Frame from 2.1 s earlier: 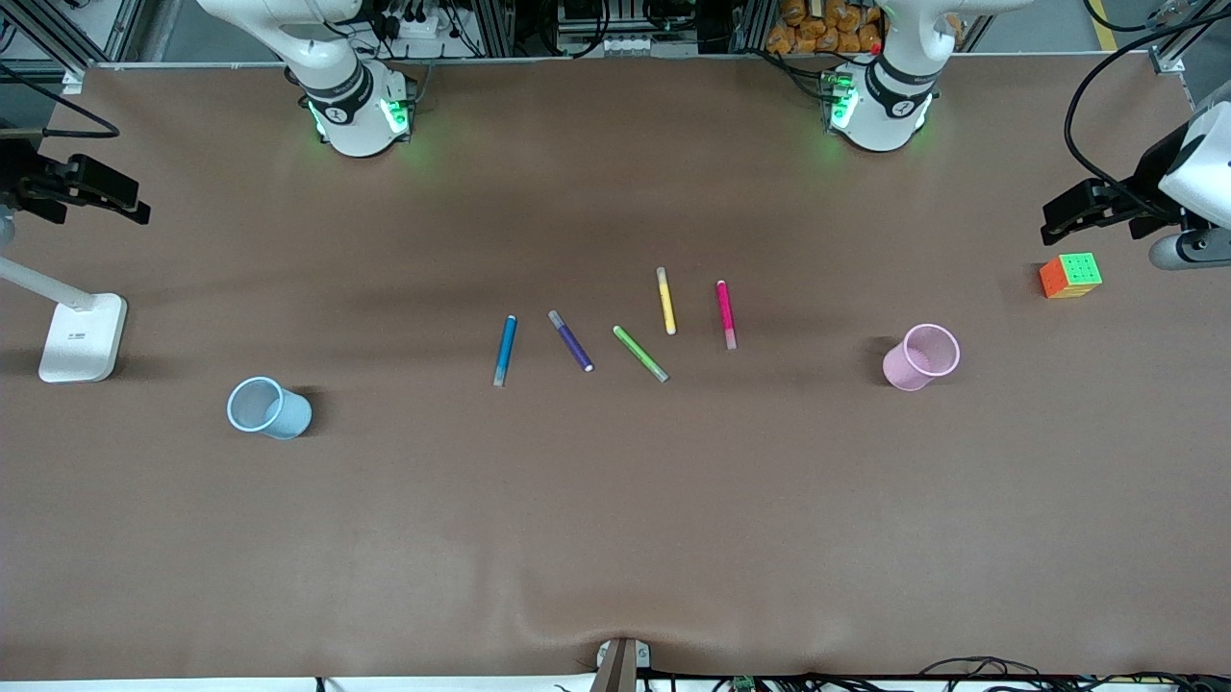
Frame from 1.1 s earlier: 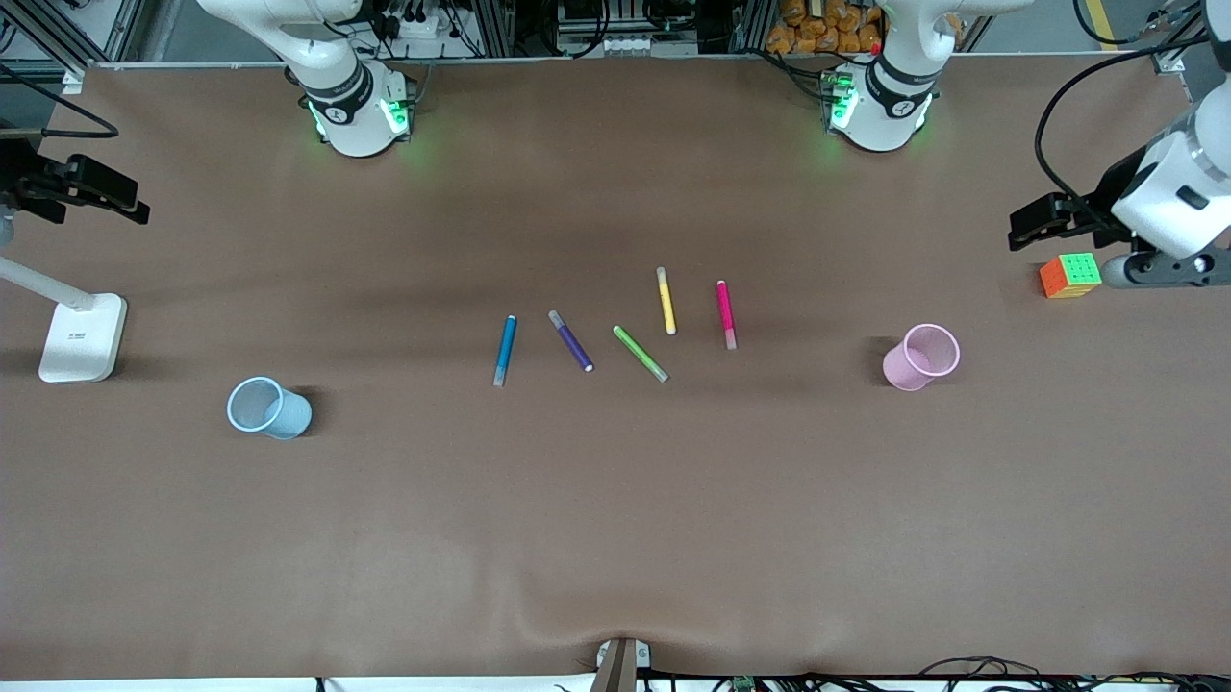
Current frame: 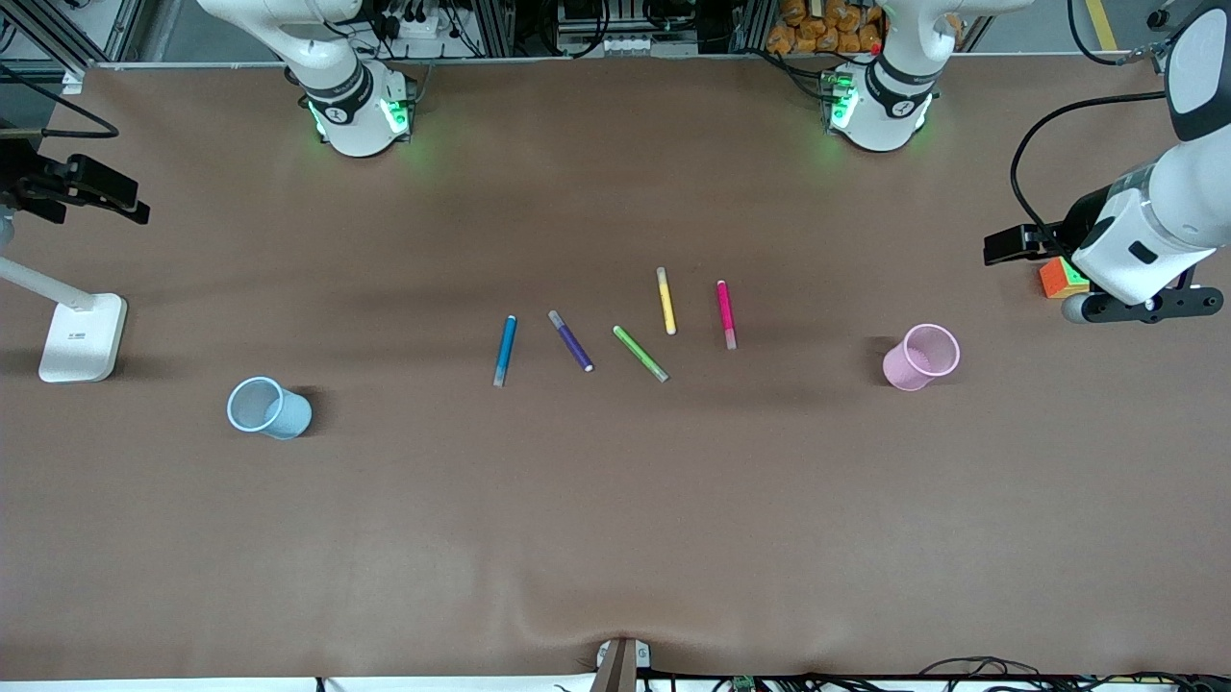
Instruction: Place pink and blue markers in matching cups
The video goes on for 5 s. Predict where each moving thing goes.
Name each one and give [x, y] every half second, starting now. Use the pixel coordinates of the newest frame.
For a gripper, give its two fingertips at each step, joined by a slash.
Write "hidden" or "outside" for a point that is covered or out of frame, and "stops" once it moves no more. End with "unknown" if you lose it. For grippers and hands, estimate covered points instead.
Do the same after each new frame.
robot's left gripper: [991, 261]/[1064, 255] [974, 257]/[1046, 251] [968, 254]/[1039, 248] [956, 244]/[1027, 239] [897, 235]/[965, 234] [799, 280]/[859, 276] [747, 320]/[801, 316] [728, 328]/[767, 326] [710, 331]/[739, 326] [718, 332]/[733, 329] [731, 346]/[740, 344]

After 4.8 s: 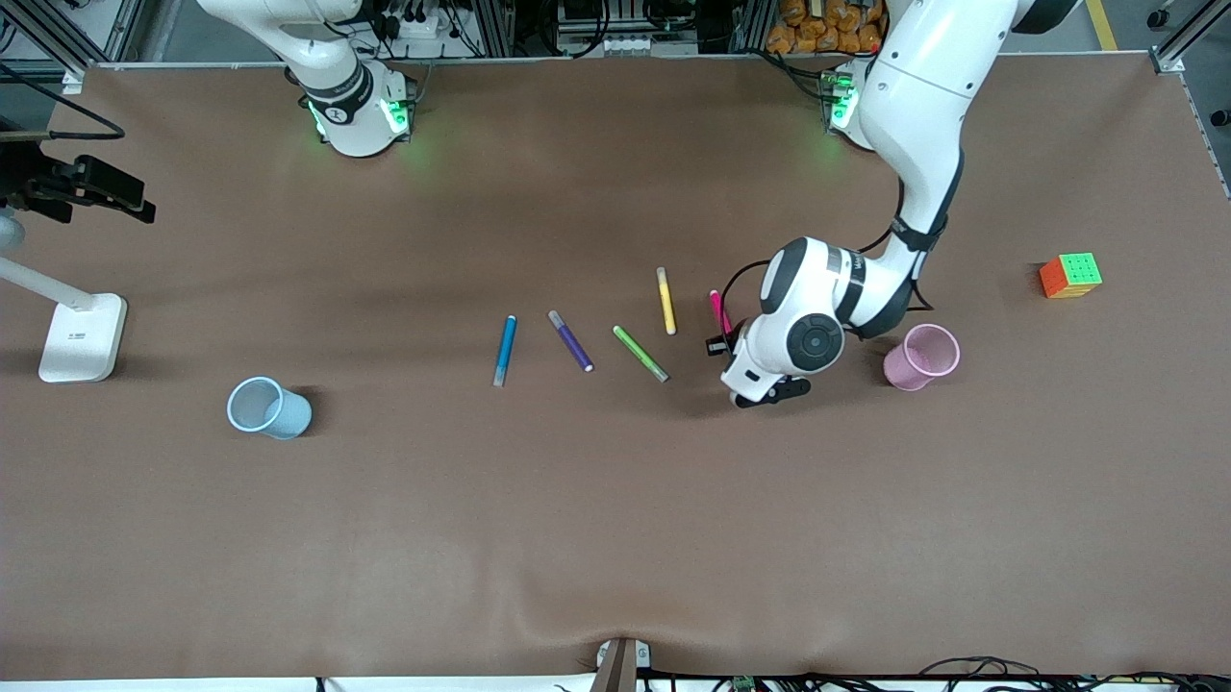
pink marker: [723, 323] [783, 334] [842, 336] [901, 324] [960, 313] [996, 317] [975, 338] [961, 348] [950, 353] [939, 356] [933, 356]
robot's left gripper: [724, 339]/[732, 337] [777, 354]/[786, 351] [849, 364]/[859, 359] [918, 341]/[928, 335] [986, 330]/[995, 322] [1028, 339]/[1038, 332] [994, 360]/[1002, 352] [998, 368]/[1005, 359] [977, 376]/[984, 367] [969, 376]/[976, 367] [961, 375]/[967, 366]
robot's right gripper: [74, 216]/[151, 215] [159, 246]/[232, 237] [312, 290]/[375, 270] [364, 321]/[421, 301] [399, 382]/[454, 364] [445, 382]/[496, 378] [475, 373]/[523, 368] [474, 372]/[522, 368] [477, 371]/[526, 368] [475, 368]/[523, 365] [482, 371]/[510, 370]

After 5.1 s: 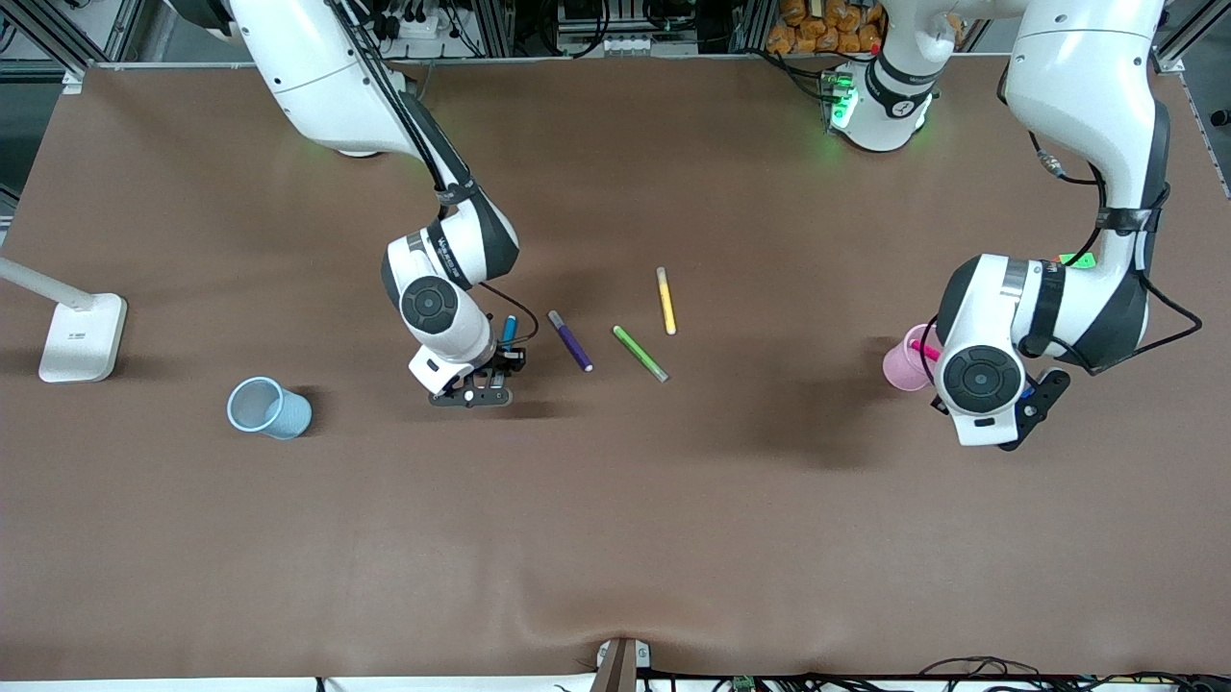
blue marker: [506, 350] [494, 354] [451, 373] [398, 374] [348, 363] [304, 361] [272, 374] [263, 384] [259, 393] stops
robot's left gripper: [961, 375]/[968, 366] [961, 372]/[967, 364] [957, 375]/[969, 359] [956, 402]/[995, 358] [972, 406]/[1025, 365] [1010, 386]/[1074, 355] [1063, 313]/[1135, 298] [1062, 246]/[1138, 238] [1038, 210]/[1115, 204] [1019, 238]/[1094, 233] [1013, 235]/[1089, 230]
robot's right gripper: [483, 372]/[508, 371] [489, 381]/[497, 380] [459, 404]/[468, 401] [410, 407]/[420, 403] [368, 392]/[377, 387] [334, 379]/[341, 371] [297, 385]/[300, 374] [270, 395]/[272, 384] stops

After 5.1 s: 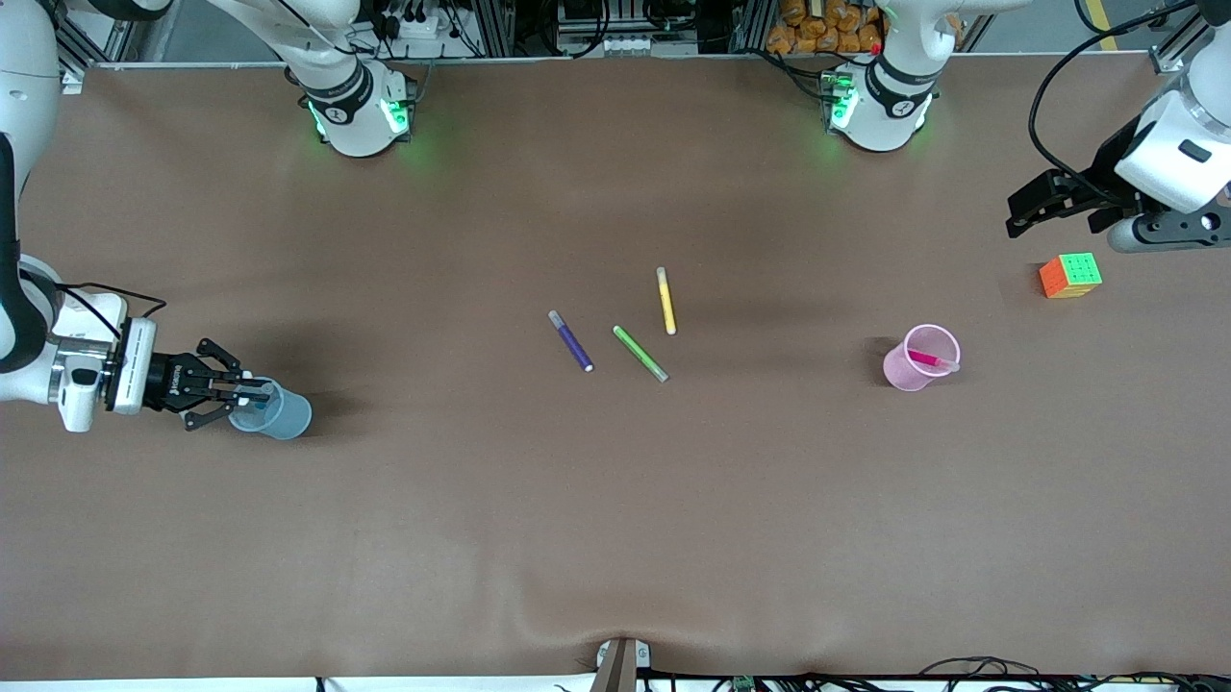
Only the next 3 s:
robot's right gripper: [269, 397]/[270, 387] [257, 411]/[263, 373] [219, 428]/[232, 368] [182, 396]/[203, 330] [149, 347]/[186, 284] [131, 320]/[181, 269] [111, 285]/[177, 256]

